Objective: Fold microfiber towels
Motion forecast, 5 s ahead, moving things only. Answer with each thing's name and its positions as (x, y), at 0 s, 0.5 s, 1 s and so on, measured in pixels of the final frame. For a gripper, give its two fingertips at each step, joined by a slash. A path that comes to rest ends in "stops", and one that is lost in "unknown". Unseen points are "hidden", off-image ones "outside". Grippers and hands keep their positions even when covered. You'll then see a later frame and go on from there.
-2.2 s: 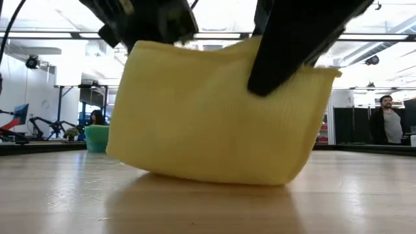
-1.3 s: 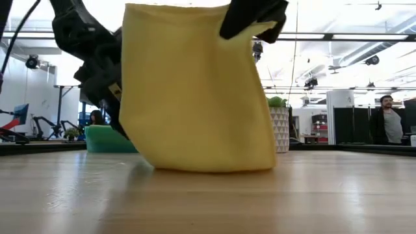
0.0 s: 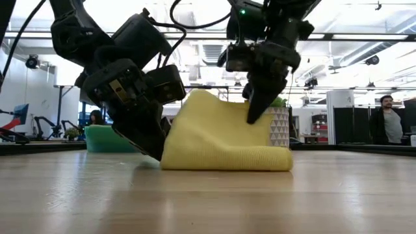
yellow microfiber towel: (222, 140) (224, 147) (225, 151) (226, 154) (225, 155) (225, 155) (222, 153) (218, 149) (213, 146) (199, 95) (185, 59)
robot's left gripper: (172, 165)/(172, 165) (175, 161)/(175, 161) (175, 161)/(175, 161) (178, 150)/(176, 145) (164, 146)/(162, 139) (182, 96)/(171, 98) (192, 165)/(181, 177) (164, 183)/(161, 190) (176, 135)/(176, 135) (185, 46)/(185, 46) (180, 16)/(180, 16)
robot's right gripper: (250, 122)/(250, 122) (247, 137)/(247, 137) (246, 146)/(246, 147) (238, 123)/(240, 125) (254, 94)/(254, 103) (279, 75)/(280, 87) (287, 49)/(287, 62) (293, 22)/(291, 36) (301, 15)/(298, 30) (301, 13)/(297, 27) (306, 6)/(300, 20)

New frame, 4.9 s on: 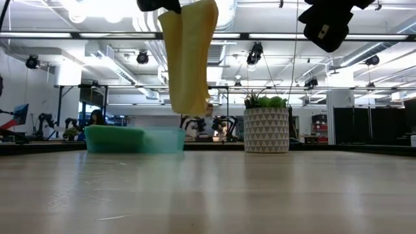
yellow microfiber towel: (188, 55) (172, 75) (140, 105) (145, 117) (143, 115) (133, 120) (129, 122) (126, 119) (120, 120) (110, 123) (101, 124)
translucent teal plastic bin: (135, 139) (135, 139) (135, 139) (135, 139) (135, 139) (135, 139) (131, 139) (128, 139) (125, 139) (118, 139) (110, 139)
robot's left gripper: (181, 16)/(181, 16) (166, 41)/(166, 41) (141, 76)/(141, 76) (140, 107)/(140, 107) (133, 96)/(133, 96) (119, 106)/(119, 106) (117, 115)/(117, 115) (112, 109)/(112, 109) (105, 111)/(105, 111) (96, 119)/(96, 119) (83, 118)/(83, 118)
robot's right gripper: (306, 6)/(300, 20) (288, 19)/(285, 30) (266, 27)/(267, 35) (265, 22)/(266, 31) (266, 20)/(267, 30) (268, 16)/(269, 27) (270, 11)/(271, 23) stops

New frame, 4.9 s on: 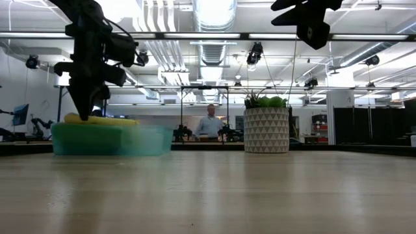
yellow microfiber towel: (103, 124) (95, 124) (95, 124) (95, 123) (95, 124) (96, 124) (96, 124) (96, 124) (96, 124) (97, 124) (141, 125)
translucent teal plastic bin: (112, 139) (103, 139) (103, 139) (103, 139) (103, 139) (103, 139) (103, 139) (103, 139) (103, 139) (104, 139) (147, 140)
robot's left gripper: (86, 119)/(86, 119) (92, 108)/(87, 105) (127, 122)/(127, 123) (125, 116)/(125, 116) (122, 115)/(122, 115) (132, 114)/(133, 114) (120, 125)/(120, 126) (124, 118)/(124, 118) (85, 106)/(85, 106) (62, 122)/(62, 122) (104, 137)/(104, 137)
robot's right gripper: (272, 11)/(272, 23) (272, 12)/(273, 23) (272, 12)/(273, 23) (275, 13)/(275, 25) (275, 14)/(275, 26) (275, 14)/(275, 25) (275, 14)/(275, 25) (275, 14)/(275, 25) (252, 16)/(253, 26) (237, 20)/(238, 31) (247, 8)/(247, 19)

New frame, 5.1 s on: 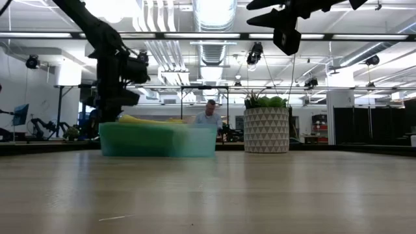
yellow microfiber towel: (151, 125) (151, 125) (151, 125) (151, 125) (151, 125) (155, 125) (158, 126) stops
translucent teal plastic bin: (158, 140) (158, 140) (158, 140) (158, 140) (158, 140) (161, 140) (164, 140) stops
robot's left gripper: (106, 135)/(106, 135) (126, 78)/(126, 78) outside outside (159, 84)/(159, 84) (170, 134)/(170, 134) (179, 115)/(179, 115) (185, 116)/(185, 116) (193, 125)/(193, 125) (196, 123)/(196, 123) (202, 115)/(202, 115)
robot's right gripper: (247, 9)/(247, 21) outside outside outside outside outside outside outside outside outside outside

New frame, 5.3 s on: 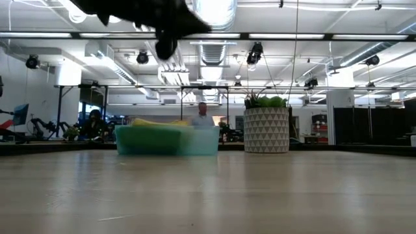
robot's left gripper: (212, 38)/(212, 38) outside (105, 3)/(105, 3) (108, 36)/(108, 36) (112, 53)/(112, 53) (111, 71)/(111, 71) (113, 84)/(113, 84) (113, 94)/(113, 94) (113, 98)/(113, 98) stops
robot's right gripper: outside outside outside outside outside (327, 28)/(327, 28) (323, 57)/(323, 57) stops

